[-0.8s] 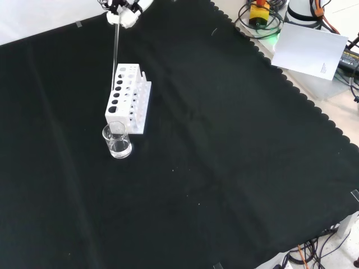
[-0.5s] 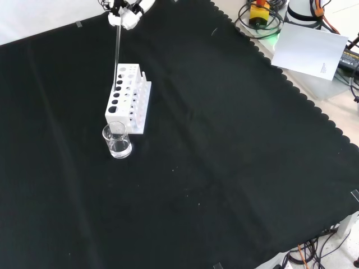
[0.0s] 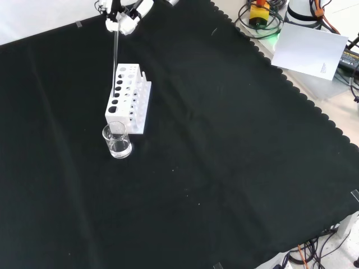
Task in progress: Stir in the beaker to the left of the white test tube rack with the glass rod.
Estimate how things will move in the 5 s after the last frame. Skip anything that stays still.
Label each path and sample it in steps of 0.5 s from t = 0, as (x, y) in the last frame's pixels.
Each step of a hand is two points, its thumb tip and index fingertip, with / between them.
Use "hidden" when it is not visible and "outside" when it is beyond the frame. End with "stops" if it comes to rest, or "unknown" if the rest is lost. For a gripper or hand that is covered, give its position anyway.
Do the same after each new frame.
glass stirring rod: (116, 55) (113, 65) (110, 84) (107, 100) (109, 107) (112, 110) (119, 114) (119, 115) (113, 113) (115, 110) (118, 119)
white robot hand: (123, 27)/(113, 26) (120, 36)/(109, 35) (115, 54)/(104, 55) (111, 71)/(101, 73) (112, 79)/(101, 82) (114, 83)/(104, 86) (122, 89)/(111, 92) (121, 90)/(111, 93) (115, 88)/(105, 91) (118, 84)/(108, 87) (121, 95)/(111, 98)

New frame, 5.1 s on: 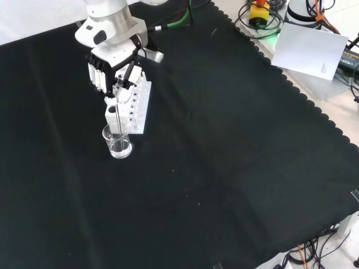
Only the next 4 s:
glass stirring rod: (118, 121) (113, 122) (112, 110) (116, 116) (115, 122) (111, 118) (117, 110) (115, 116) (113, 121)
white robot hand: (121, 98)/(111, 101) (114, 100)/(104, 104) (112, 84)/(101, 87) (119, 92)/(108, 95) (119, 99)/(109, 103) (114, 94)/(104, 97) (119, 85)/(109, 89) (118, 91)/(107, 95) (117, 98)/(106, 101)

